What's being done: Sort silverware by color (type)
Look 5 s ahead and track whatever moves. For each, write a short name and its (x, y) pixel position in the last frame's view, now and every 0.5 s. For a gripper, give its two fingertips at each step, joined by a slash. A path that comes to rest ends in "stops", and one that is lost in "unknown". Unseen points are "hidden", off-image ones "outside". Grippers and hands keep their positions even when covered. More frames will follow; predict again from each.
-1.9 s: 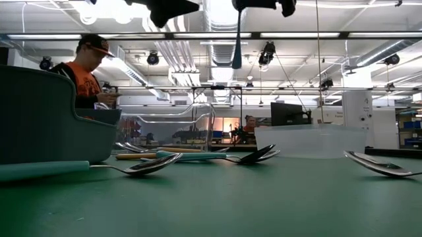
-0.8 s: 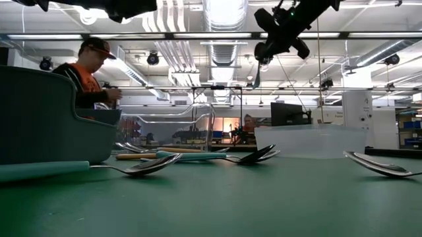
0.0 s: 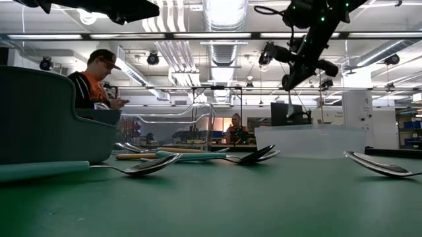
blue-handled spoon: (289, 96) (291, 108) (293, 114) (295, 120) (296, 126) (297, 127) (298, 128) (299, 135) (297, 149) (299, 153) (299, 153)
robot's right gripper: (290, 89)/(290, 89) (292, 98)/(292, 98) (295, 109)/(296, 109) (299, 117)/(299, 117) (302, 120)/(302, 120) (303, 121)/(303, 121) (303, 122)/(303, 122) (303, 122)/(305, 123) (302, 121)/(306, 123) (294, 110)/(297, 111) (297, 109)/(300, 110)

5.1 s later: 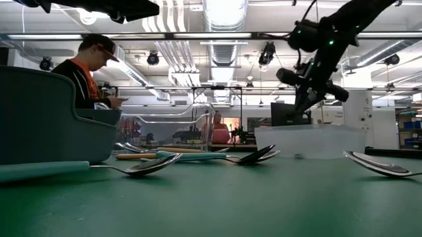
robot's right gripper: (296, 113)/(298, 114) (303, 123)/(305, 123) (300, 136)/(302, 136) (298, 137)/(307, 136) (300, 144)/(309, 143) (300, 148)/(308, 147) (302, 148)/(305, 148) (302, 147)/(303, 147) (303, 132)/(303, 132) (320, 128)/(320, 128) (311, 139)/(311, 139)

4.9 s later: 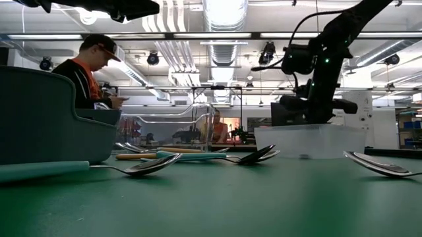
blue-handled spoon: (304, 153) (304, 153) (304, 153) (302, 153) (300, 152) (298, 152) (296, 152) (293, 152) stops
robot's right gripper: (311, 136)/(311, 136) (307, 141)/(307, 141) (307, 148)/(307, 148) (308, 147)/(308, 147) (304, 152)/(304, 152) (315, 153)/(315, 153) (310, 145)/(310, 145) (307, 147)/(307, 147) (307, 151)/(307, 151) (301, 146)/(301, 146) (306, 151)/(306, 151)

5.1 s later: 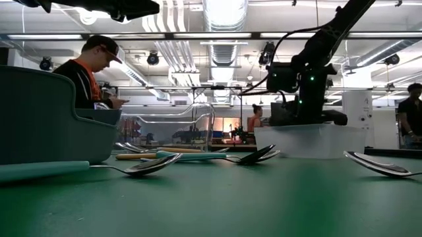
robot's right gripper: (304, 152)/(305, 152) (296, 150)/(296, 150) (301, 146)/(301, 146) (310, 146)/(310, 146) (309, 154)/(309, 154) (307, 152)/(307, 152) (295, 141)/(295, 141) (301, 139)/(310, 138) (306, 142)/(317, 140) (305, 144)/(316, 143) (307, 149)/(317, 147)

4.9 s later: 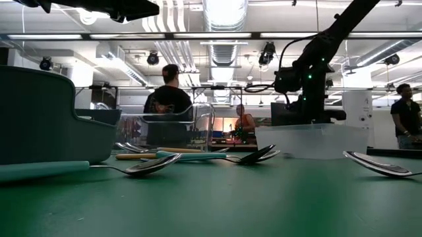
blue-handled spoon: (291, 153) (291, 153) (295, 152) (301, 153) (306, 153) (309, 154) stops
robot's right gripper: (306, 147)/(316, 146) (302, 151)/(312, 150) (305, 150)/(309, 150) (304, 144)/(306, 144) (306, 135)/(306, 135) (304, 139)/(308, 140) (300, 141)/(312, 144) (297, 146)/(308, 149) (297, 147)/(307, 150) (295, 147)/(305, 150) (298, 148)/(304, 149)

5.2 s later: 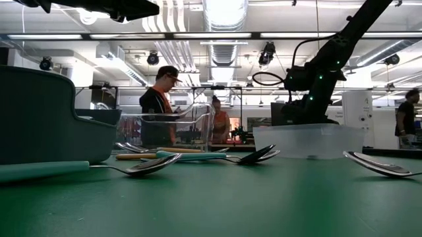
robot's right gripper: (299, 148)/(303, 149) (300, 147)/(300, 147) (298, 140)/(298, 140) (299, 135)/(300, 135) (299, 136)/(307, 138) (292, 146)/(303, 148) (291, 153)/(301, 154) (294, 153)/(297, 154) (295, 144)/(295, 144) (297, 135)/(297, 135) (293, 117)/(293, 117)

